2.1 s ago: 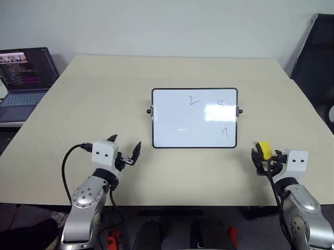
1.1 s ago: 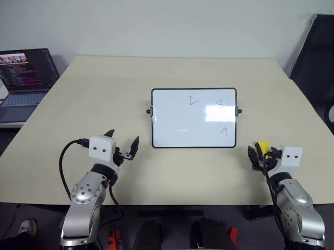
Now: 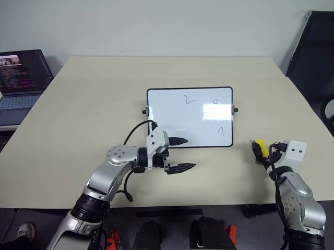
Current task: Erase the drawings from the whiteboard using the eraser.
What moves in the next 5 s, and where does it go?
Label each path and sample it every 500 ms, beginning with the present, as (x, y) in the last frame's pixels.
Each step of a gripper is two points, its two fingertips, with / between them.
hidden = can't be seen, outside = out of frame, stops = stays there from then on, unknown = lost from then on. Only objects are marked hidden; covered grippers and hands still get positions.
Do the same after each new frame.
yellow eraser: (260, 148) (260, 148) (258, 145) (248, 135) (234, 128) (225, 124) (223, 133) (230, 136) (231, 141) (230, 115) (227, 111)
left gripper: (188, 141)/(196, 165) (188, 141)/(196, 165) (187, 138)/(194, 161) (181, 125)/(189, 147) (182, 123)/(191, 145) (182, 124)/(190, 146) (182, 124)/(190, 145) (183, 124)/(192, 145) (183, 124)/(192, 145) (186, 114)/(197, 135) (186, 107)/(197, 128)
right gripper: (253, 142)/(269, 145) (253, 142)/(268, 146) (251, 140)/(265, 144) (240, 132)/(254, 133) (227, 128)/(240, 124) (218, 124)/(230, 120) (217, 134)/(228, 130) (223, 137)/(235, 133) (225, 142)/(236, 138) (222, 115)/(235, 110) (220, 111)/(233, 107)

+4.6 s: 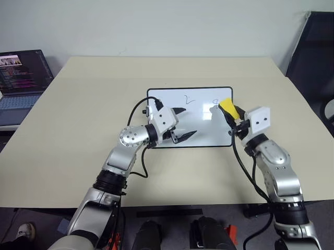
yellow eraser: (229, 109) (226, 111) (223, 113) (220, 117) (219, 116) (217, 114) (216, 110) (216, 107) (219, 114) (217, 119) (208, 116)
left gripper: (186, 109)/(197, 131) (186, 107)/(197, 128) (186, 104)/(198, 125) (186, 104)/(198, 125) (186, 106)/(198, 126) (186, 107)/(197, 128) (187, 108)/(198, 128) (187, 108)/(198, 129) (187, 108)/(198, 129) (182, 109)/(194, 129) (170, 109)/(183, 128)
right gripper: (222, 109)/(235, 105) (219, 112)/(232, 108) (217, 114)/(229, 110) (214, 118)/(226, 115) (213, 117)/(225, 113) (212, 116)/(224, 112) (210, 111)/(222, 107) (210, 109)/(222, 105) (213, 115)/(225, 111) (211, 120)/(223, 116) (201, 117)/(213, 111)

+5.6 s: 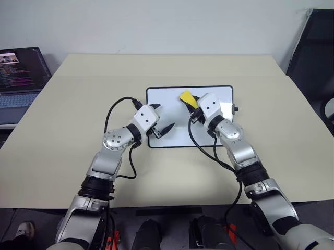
yellow eraser: (189, 100) (190, 104) (192, 108) (188, 102) (192, 100) (203, 102) (213, 103) (223, 104) (214, 108) (215, 117) (233, 127)
left gripper: (161, 105)/(175, 123) (161, 105)/(175, 123) (162, 105)/(175, 123) (161, 105)/(175, 123) (161, 105)/(175, 123) (163, 106)/(177, 124) (164, 106)/(177, 124) (165, 106)/(178, 124) (166, 106)/(179, 124) (172, 111)/(184, 130) (181, 119)/(192, 140)
right gripper: (183, 102)/(194, 96) (184, 106)/(194, 100) (187, 110)/(197, 104) (183, 104)/(194, 98) (186, 102)/(197, 96) (198, 104)/(209, 98) (208, 105)/(219, 100) (218, 106)/(229, 102) (208, 110)/(219, 106) (209, 119)/(221, 114) (226, 128)/(239, 124)

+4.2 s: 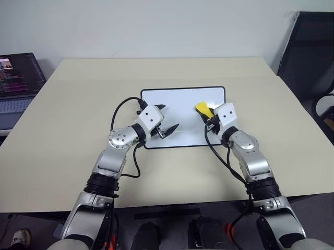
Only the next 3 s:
yellow eraser: (205, 111) (223, 121) (241, 131) (255, 144) (259, 151) stops
left gripper: (166, 106)/(180, 124) (175, 114)/(187, 134) (185, 122)/(195, 144) (193, 135)/(199, 157) (194, 142)/(198, 165) (186, 142)/(191, 165) (175, 143)/(182, 165)
right gripper: (199, 113)/(210, 108) (216, 122)/(228, 118) (233, 132)/(247, 128) (247, 143)/(261, 141) (252, 149)/(267, 148) (250, 149)/(270, 149) (250, 152)/(273, 153)

